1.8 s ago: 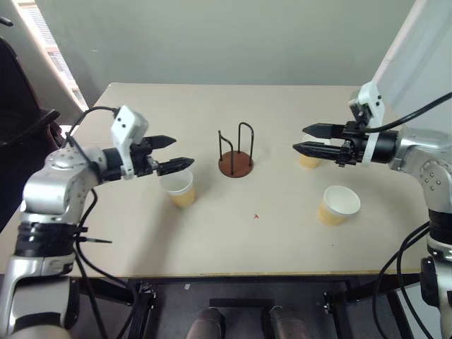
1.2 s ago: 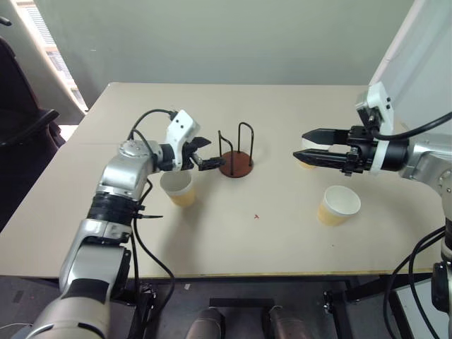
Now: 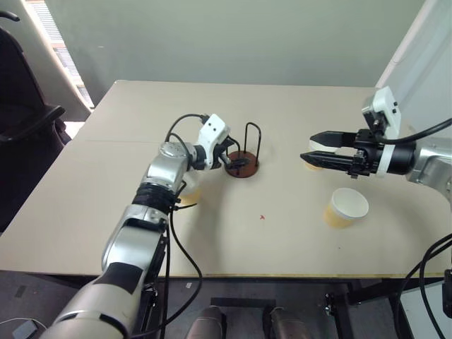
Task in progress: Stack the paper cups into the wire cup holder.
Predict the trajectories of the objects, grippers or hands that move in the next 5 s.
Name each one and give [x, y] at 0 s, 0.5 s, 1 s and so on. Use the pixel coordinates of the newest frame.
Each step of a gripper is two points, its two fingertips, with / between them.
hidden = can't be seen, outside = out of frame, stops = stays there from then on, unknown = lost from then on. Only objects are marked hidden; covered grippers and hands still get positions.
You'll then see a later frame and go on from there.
wire cup holder with wooden base: [242, 154] [243, 154] [262, 162] [274, 191] [276, 204] [274, 204] [272, 204] [270, 204] stops
yellow paper cup: [320, 153] [320, 153] [321, 153] [321, 153] [320, 152] [319, 152] [318, 151] [315, 151] [316, 148] [323, 138] [285, 158]
yellow paper cup: [186, 186] [186, 186] [186, 186] [185, 187] [184, 187] [183, 188] [183, 188] [180, 188] [179, 189] stops
left gripper: [236, 142]/[250, 161] [246, 148]/[251, 154] [265, 157]/[266, 161] [275, 188]/[277, 191] [269, 195]/[272, 202] [249, 178]/[254, 194] [229, 161]/[235, 186] [217, 152]/[225, 182] [214, 153]/[224, 183] [214, 159]/[222, 189] [220, 166]/[224, 197]
right gripper: [309, 138]/[299, 155] [311, 141]/[301, 158] [326, 150]/[319, 170] [337, 150]/[331, 172] [335, 149]/[330, 172] [328, 144]/[322, 169] [321, 140]/[315, 166] [318, 143]/[312, 168] [320, 145]/[315, 164] [326, 140]/[321, 147] [295, 162]/[291, 174]

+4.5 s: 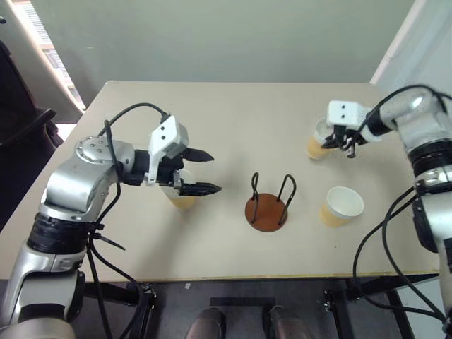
yellow paper cup: [323, 138] [285, 158] [275, 165] [268, 189] [268, 199] [267, 198] [267, 198] [269, 198] [270, 198] [273, 199] [278, 201]
yellow paper cup: [179, 189] [177, 189] [177, 189] [177, 189] [177, 189] [176, 188] [177, 189] [215, 169] [246, 164] [267, 164] [279, 171]
left gripper: [214, 159]/[222, 189] [220, 166]/[224, 197] [222, 166]/[225, 197] [222, 166]/[225, 197] [190, 172]/[196, 204] [177, 183]/[183, 208] [185, 199]/[189, 206] [215, 172]/[220, 182] [242, 164]/[248, 177] [262, 163]/[268, 177] [274, 171]/[279, 185]
right gripper: [326, 140]/[321, 147] [295, 162]/[291, 174] [284, 170]/[281, 180] [275, 177]/[282, 189] [262, 149]/[268, 177] [261, 148]/[266, 175] [262, 149]/[267, 177] [282, 144]/[284, 169] [312, 159]/[313, 185] [330, 159]/[330, 187] [333, 141]/[335, 171]

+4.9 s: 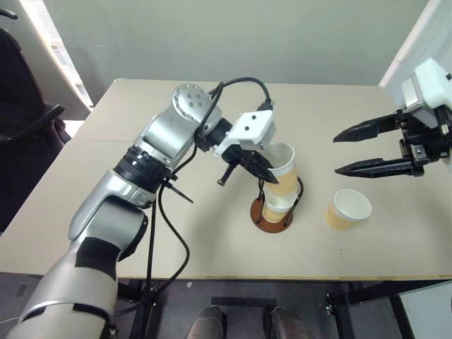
yellow paper cup: [278, 201] [278, 201] [275, 201] [275, 201] [274, 201] [274, 201] [274, 201] [274, 201] [270, 200] stops
yellow paper cup: [278, 169] [280, 179] [275, 179] [275, 186] [275, 194] [275, 196] [275, 196] [275, 196] [271, 196] stops
yellow paper cup: [349, 209] [349, 209] [349, 209] [349, 209] [349, 209] [347, 208] [347, 208] [345, 208] [330, 160] [293, 165] [280, 174]
left gripper: [274, 169]/[279, 183] [274, 178]/[278, 191] [271, 179]/[275, 191] [271, 153]/[270, 177] [271, 127]/[264, 162] [236, 129]/[230, 165] [230, 129]/[225, 166] [228, 133]/[223, 169] [216, 146]/[213, 181] [208, 148]/[206, 181] [204, 144]/[203, 177]
right gripper: [333, 141]/[335, 171] [333, 142]/[335, 172] [333, 144]/[335, 174] [337, 157]/[337, 184] [341, 169]/[339, 194] [340, 187]/[342, 211] [346, 208]/[347, 231] [341, 211]/[338, 221] [336, 165]/[329, 176] [300, 170]/[295, 182] [285, 178]/[282, 190]

